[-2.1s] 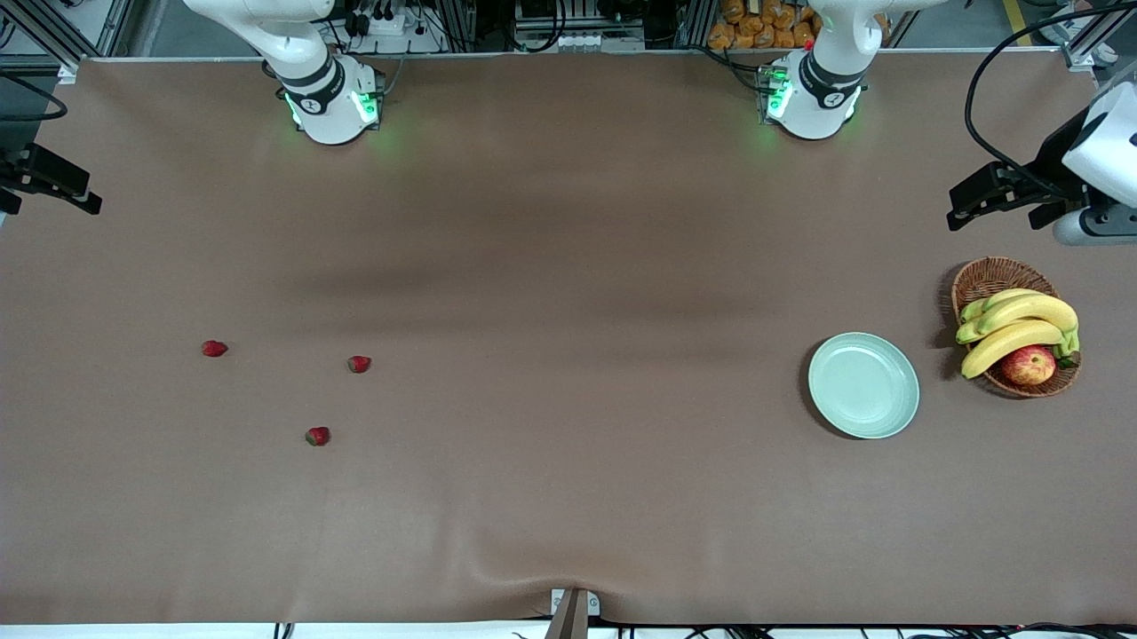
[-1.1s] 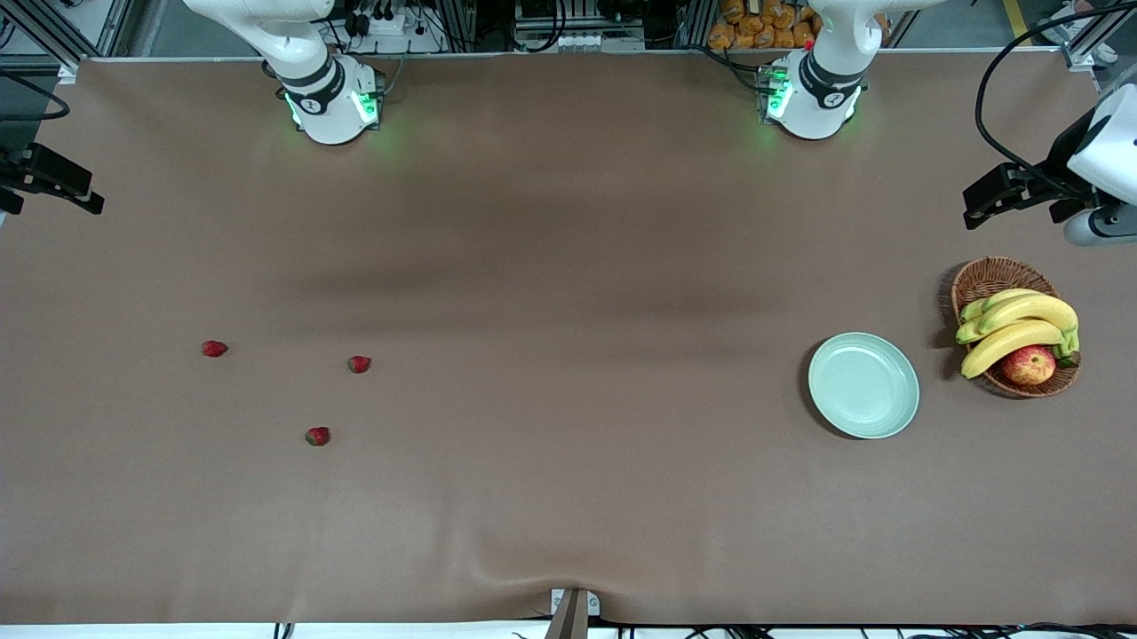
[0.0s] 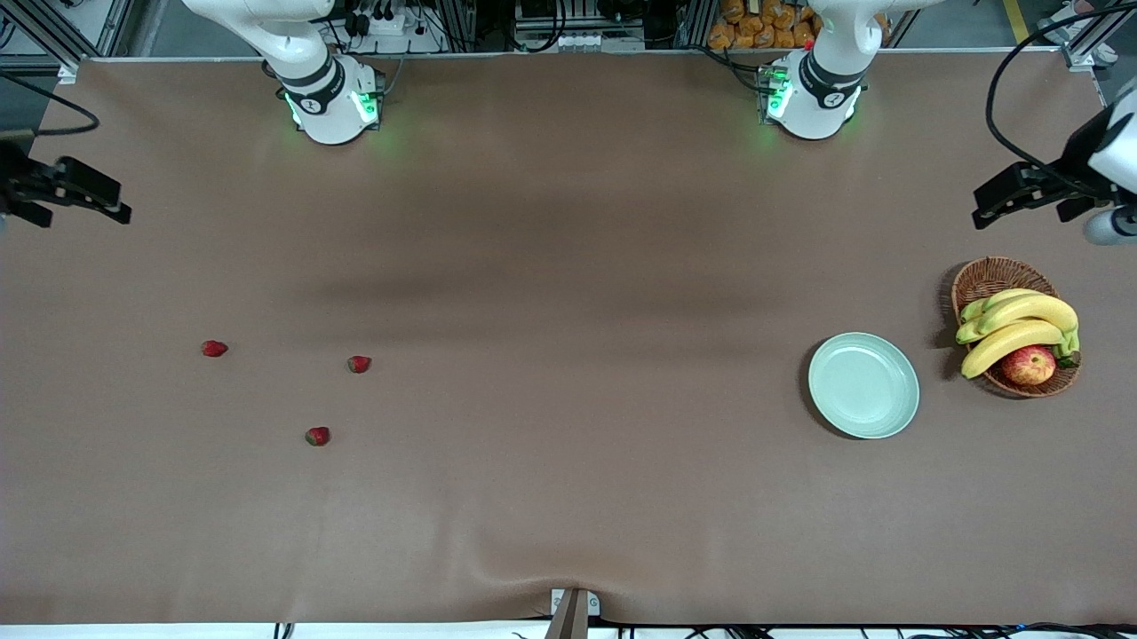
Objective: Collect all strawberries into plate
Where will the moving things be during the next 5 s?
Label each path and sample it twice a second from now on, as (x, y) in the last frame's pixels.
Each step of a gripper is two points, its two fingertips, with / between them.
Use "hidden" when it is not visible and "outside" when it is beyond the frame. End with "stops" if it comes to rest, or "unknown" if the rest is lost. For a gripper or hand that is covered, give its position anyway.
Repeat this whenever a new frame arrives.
red strawberry: (359, 364) (359, 364) (359, 364) (359, 364) (359, 364) (359, 364) (359, 364) (357, 365) (351, 373) (382, 375) (466, 359)
robot's left gripper: (977, 224)/(1055, 216) (988, 224)/(1066, 215) (985, 224)/(1063, 215) (983, 225)/(1061, 217) (964, 225)/(1040, 220) (930, 219)/(1006, 218) (914, 222)/(990, 224) (922, 223)/(998, 223) (913, 237)/(988, 238) (915, 247)/(988, 248) (933, 249)/(1006, 247)
robot's right gripper: (55, 221)/(127, 217) (116, 303)/(180, 300) (202, 375)/(254, 373) (274, 400)/(322, 400) (318, 389)/(363, 390) (333, 368)/(377, 370) (333, 362)/(375, 365) (349, 363)/(364, 363) (336, 374)/(353, 375) (372, 378)/(390, 376) (451, 368)/(468, 365)

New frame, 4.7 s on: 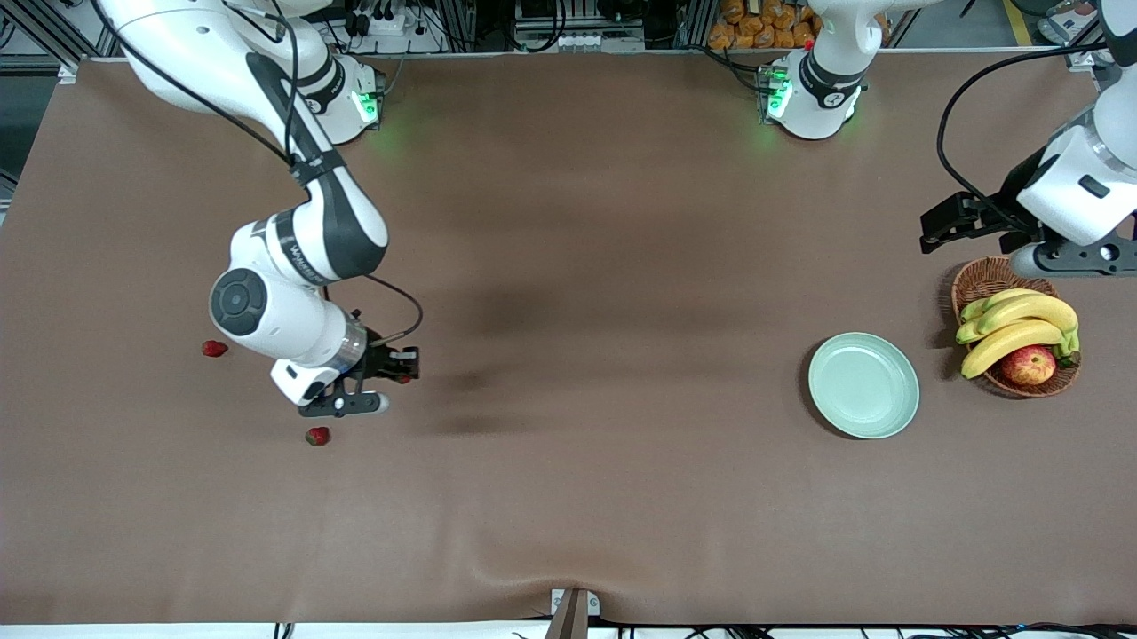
red strawberry: (403, 373) (502, 351) (569, 345) (616, 342) (638, 342) (648, 350) (655, 358) (659, 359) (659, 359) hidden hidden
robot's left gripper: (924, 248)/(998, 248) (941, 250)/(1014, 247) (944, 250)/(1018, 247) (939, 250)/(1012, 247) (928, 257)/(999, 255) (912, 276)/(980, 275) (829, 303)/(893, 307) (702, 341)/(757, 351) (648, 345)/(698, 347) (648, 356)/(694, 348) (642, 361)/(680, 352)
robot's right gripper: (397, 375)/(414, 373) (493, 359)/(510, 355) (564, 349)/(581, 346) (603, 352)/(619, 350) (633, 344)/(649, 342) (631, 348)/(653, 345) (608, 371)/(653, 366) (542, 392)/(590, 386) (370, 440)/(418, 427) (256, 455)/(308, 440) (273, 438)/(321, 437)

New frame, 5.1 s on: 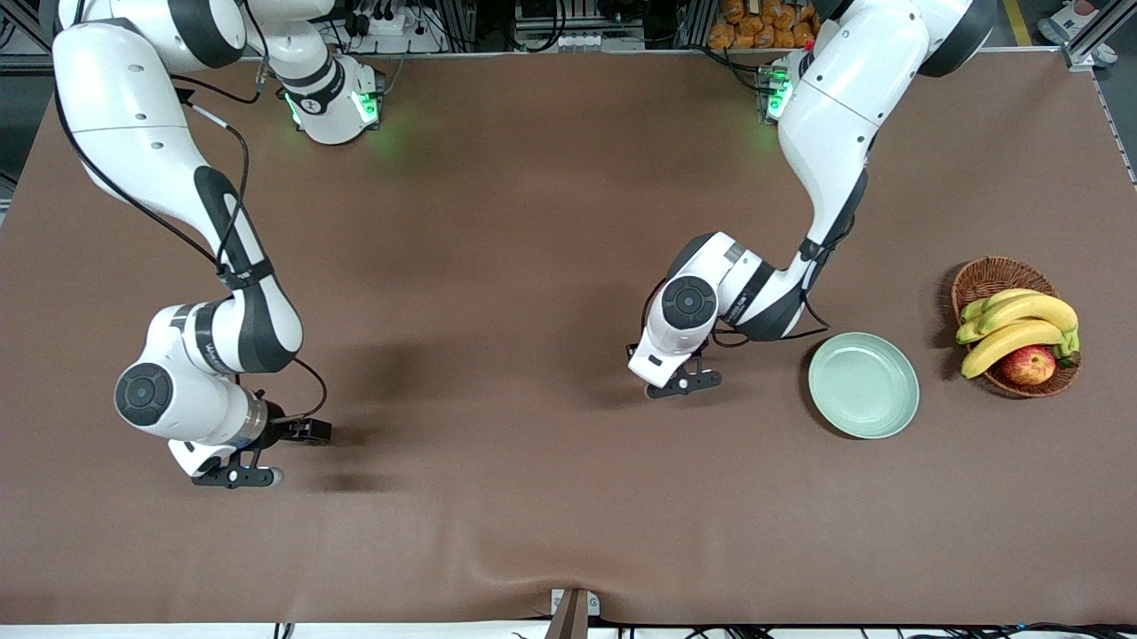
red strawberry: (318, 435) (318, 435) (318, 435) (343, 431) (372, 427) (445, 404) (534, 370) (603, 347) (632, 342) stops
robot's left gripper: (644, 361)/(678, 353) (656, 366)/(671, 362) (751, 377)/(767, 372) (839, 368)/(855, 363) (853, 381)/(881, 376) (855, 384)/(911, 377) (828, 345)/(888, 339) (807, 323)/(868, 318) (776, 324)/(833, 315) (747, 331)/(801, 322) (734, 337)/(786, 329)
robot's right gripper: (276, 436)/(323, 437) (290, 430)/(335, 434) (302, 430)/(331, 433) (312, 432)/(327, 433) (356, 429)/(371, 428) (440, 402)/(456, 399) (528, 369)/(544, 368) (604, 341)/(619, 340) (630, 338)/(644, 337) (629, 338)/(642, 337) (612, 346)/(650, 343)

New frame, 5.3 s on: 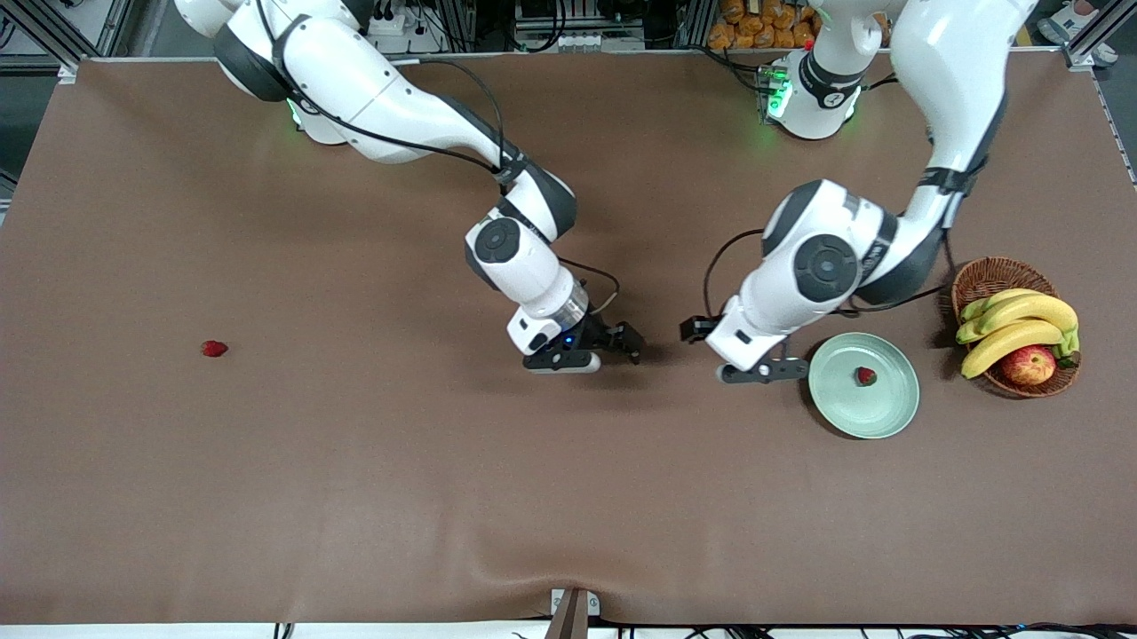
red strawberry: (213, 348) (213, 348) (213, 348) hidden hidden (213, 348) (213, 348) (213, 348) (212, 348) (218, 356) (269, 375)
robot's left gripper: (693, 340)/(744, 336) (637, 347)/(683, 339) (613, 350)/(656, 337) (614, 352)/(653, 340) (628, 353)/(644, 347) (648, 373)/(663, 367) (774, 394)/(791, 387) (850, 383)/(868, 379) (849, 397)/(900, 388) (799, 379)/(854, 373) (741, 371)/(795, 361)
robot's right gripper: (592, 362)/(636, 360) (530, 372)/(577, 371) (421, 384)/(470, 380) (301, 383)/(350, 374) (214, 369)/(262, 365) (159, 345)/(208, 346) (172, 345)/(219, 341) (182, 350)/(226, 342) (189, 351)/(229, 343) (204, 352)/(222, 348) (251, 383)/(269, 375)

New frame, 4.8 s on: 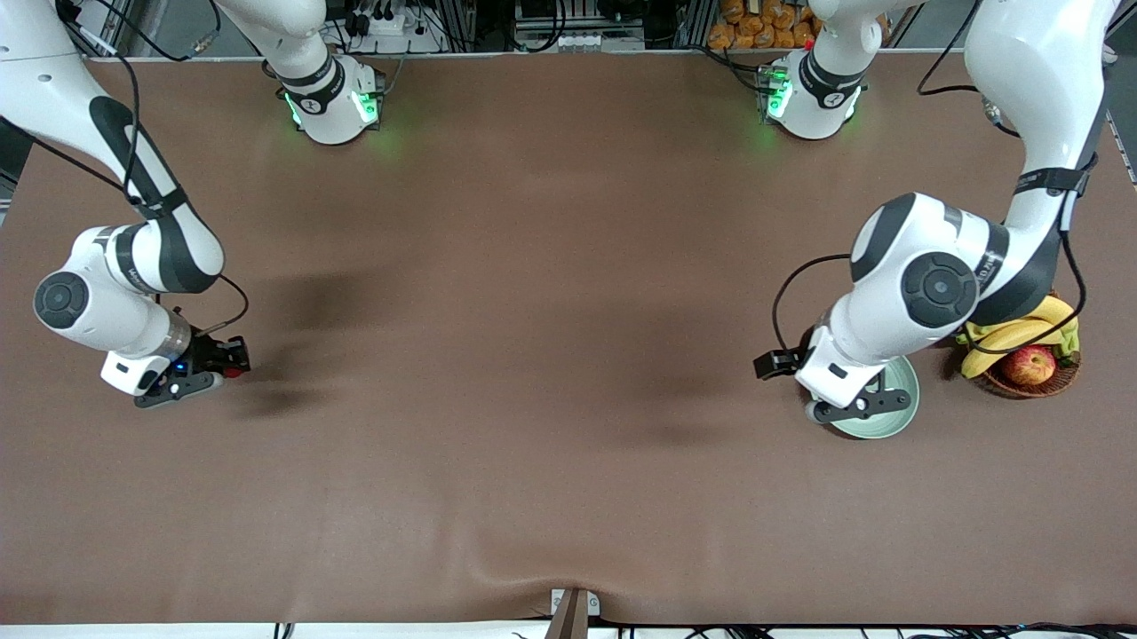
red strawberry: (231, 369) (347, 386) (437, 389) (535, 364) hidden hidden (593, 368) hidden hidden (593, 366) hidden
robot's left gripper: (765, 375)/(819, 366) (697, 360)/(749, 347) (692, 362)/(743, 349) (694, 363)/(745, 350) (695, 365)/(745, 351) (701, 368)/(751, 354) (666, 366)/(712, 347) (597, 367)/(639, 345) (582, 372)/(613, 341) (586, 372)/(610, 340) (584, 368)/(603, 342)
robot's right gripper: (226, 373)/(245, 366) (331, 393)/(350, 382) (434, 393)/(452, 384) (526, 372)/(544, 365) (578, 371)/(596, 366) (558, 391)/(599, 383) (468, 406)/(520, 400) (333, 394)/(390, 384) (185, 361)/(252, 347) (81, 286)/(154, 277) (42, 232)/(115, 229)

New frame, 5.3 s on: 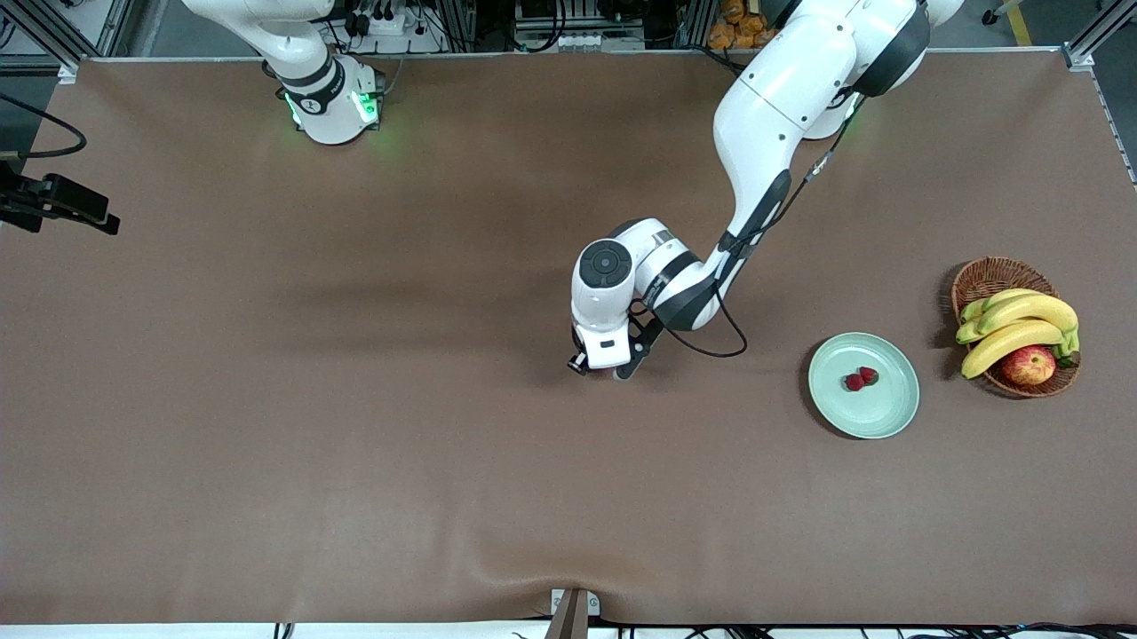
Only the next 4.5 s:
robot's left gripper: (586, 368)/(600, 348) (592, 380)/(602, 367) (644, 410)/(654, 396) (736, 398)/(749, 386) (818, 378)/(833, 370) (870, 371)/(885, 365) (868, 386)/(904, 373) (894, 391)/(945, 379) (932, 335)/(996, 322) (958, 271)/(1034, 265)

